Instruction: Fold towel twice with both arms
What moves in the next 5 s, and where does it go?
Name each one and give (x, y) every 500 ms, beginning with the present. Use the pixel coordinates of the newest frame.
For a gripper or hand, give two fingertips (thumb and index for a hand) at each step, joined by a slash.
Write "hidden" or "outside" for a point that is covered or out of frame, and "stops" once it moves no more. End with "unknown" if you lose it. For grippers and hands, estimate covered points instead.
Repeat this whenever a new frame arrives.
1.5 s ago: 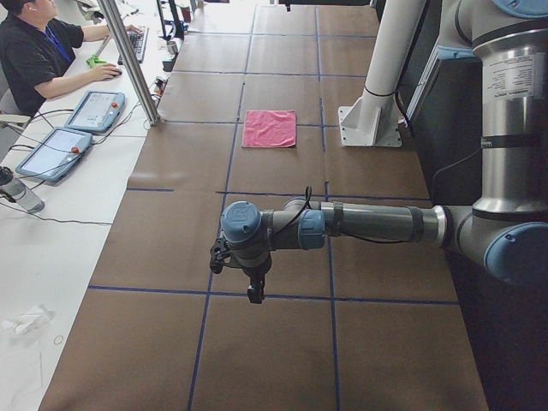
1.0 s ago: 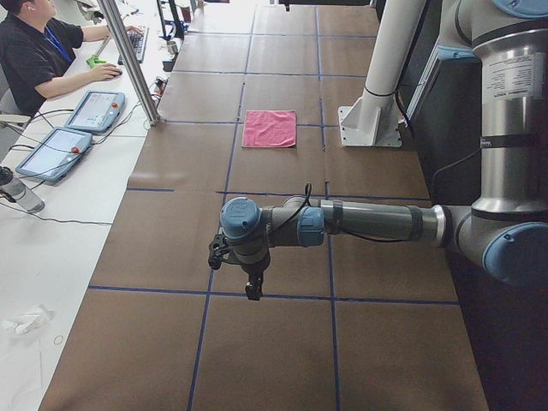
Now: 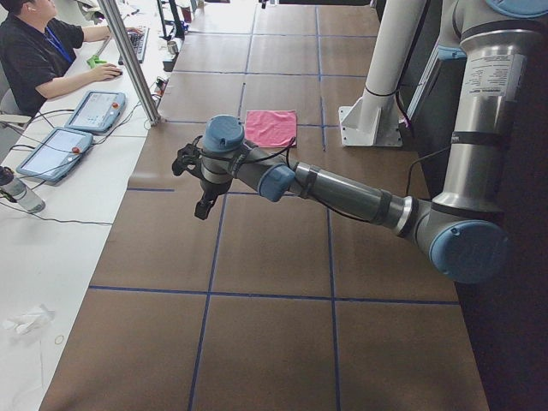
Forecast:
hand on the right: (131, 33)/(140, 32) (131, 33)/(140, 32) (131, 33)/(140, 32) (131, 33)/(140, 32) (131, 33)/(140, 32) (131, 33)/(140, 32) (131, 33)/(140, 32) (131, 33)/(140, 32) (131, 33)/(140, 31) (129, 33)/(137, 31) (120, 36)/(127, 34)
robot's left gripper: (204, 220)/(219, 196) (232, 184)/(243, 163) (264, 157)/(268, 137) (287, 145)/(287, 130) (290, 148)/(290, 138) (294, 149)/(293, 140) stops
robot's right gripper: (265, 11)/(262, 5) (268, 19)/(267, 13) (277, 47)/(279, 41) (288, 79)/(290, 71) (292, 91)/(294, 82) (294, 97)/(296, 88) (295, 99)/(297, 89) (295, 100)/(297, 90) (294, 103)/(295, 93) (291, 107)/(293, 97) (289, 111)/(291, 102)

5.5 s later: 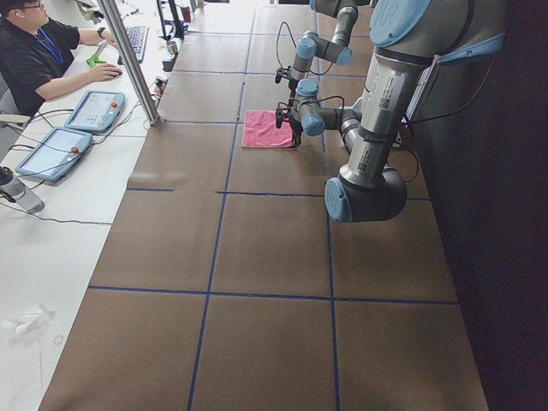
robot's left gripper: (294, 148)/(293, 143) (293, 148)/(293, 143) (293, 148)/(293, 143) (293, 147)/(293, 144) (292, 146)/(292, 146) (289, 140)/(289, 140) (294, 122)/(294, 122) (295, 119)/(295, 118) (285, 124)/(285, 124) (278, 126)/(278, 126) (274, 129)/(274, 129)
robot's right gripper: (290, 115)/(293, 106) (293, 117)/(295, 110) (294, 115)/(295, 113) (294, 114)/(294, 113) (294, 113)/(294, 113) (296, 106)/(296, 106) (300, 93)/(300, 93) (300, 95)/(300, 94) (296, 98)/(297, 98) (290, 98)/(290, 98) (277, 102)/(278, 102)

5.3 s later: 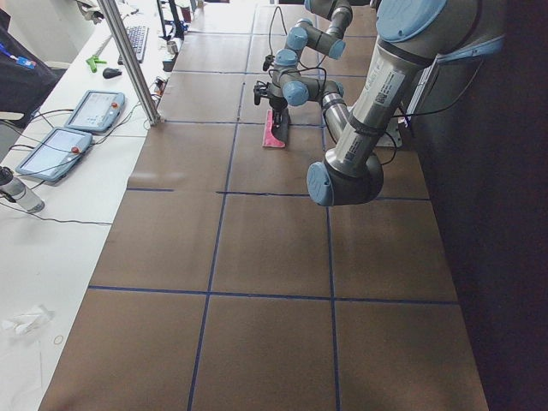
robot's left gripper: (271, 130)/(271, 130) (252, 134)/(252, 130) (242, 137)/(244, 124) (255, 144)/(257, 128) (270, 146)/(270, 133) (275, 147)/(274, 137) (277, 148)/(276, 138) (279, 148)/(278, 139) (280, 150)/(280, 142) (280, 147)/(280, 145) (280, 139)/(280, 139)
robot's right gripper: (272, 105)/(272, 104) (255, 105)/(258, 99) (247, 99)/(251, 87) (248, 85)/(250, 75) (250, 70)/(250, 60) (250, 63)/(250, 54) stops

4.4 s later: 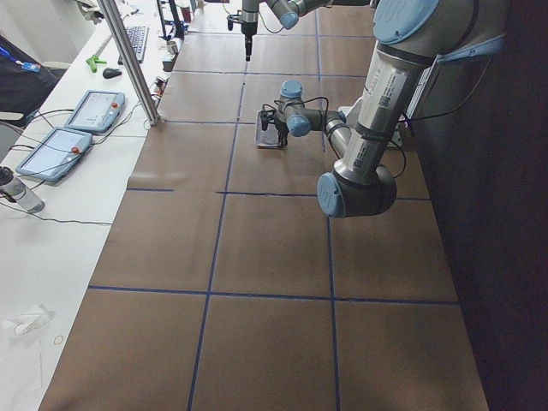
pink and grey towel: (271, 128) (270, 126) (270, 125) (270, 123) (270, 119) stops
robot's left gripper: (280, 148)/(280, 145) (281, 141)/(281, 141) (279, 125)/(279, 124) (274, 110)/(274, 110) (274, 106)/(274, 106) (278, 108)/(278, 105) (272, 107)/(274, 95) (253, 133)/(262, 119) (231, 192)/(246, 174) (227, 283)/(241, 256) (241, 320)/(251, 288)
robot's right gripper: (249, 63)/(249, 53) (249, 61)/(248, 52) (249, 58)/(248, 49) (250, 55)/(249, 45) (250, 53)/(249, 43) (250, 52)/(249, 43) (249, 50)/(248, 41) (253, 38)/(251, 29) (268, 18)/(265, 11) (287, 13)/(286, 5) (290, 12)/(289, 5)

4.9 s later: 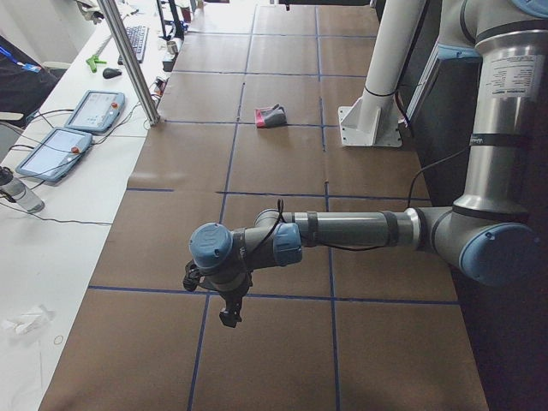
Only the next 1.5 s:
robot's left gripper: (239, 319)/(250, 287) (249, 324)/(259, 291) (254, 326)/(262, 293) (256, 327)/(265, 294)

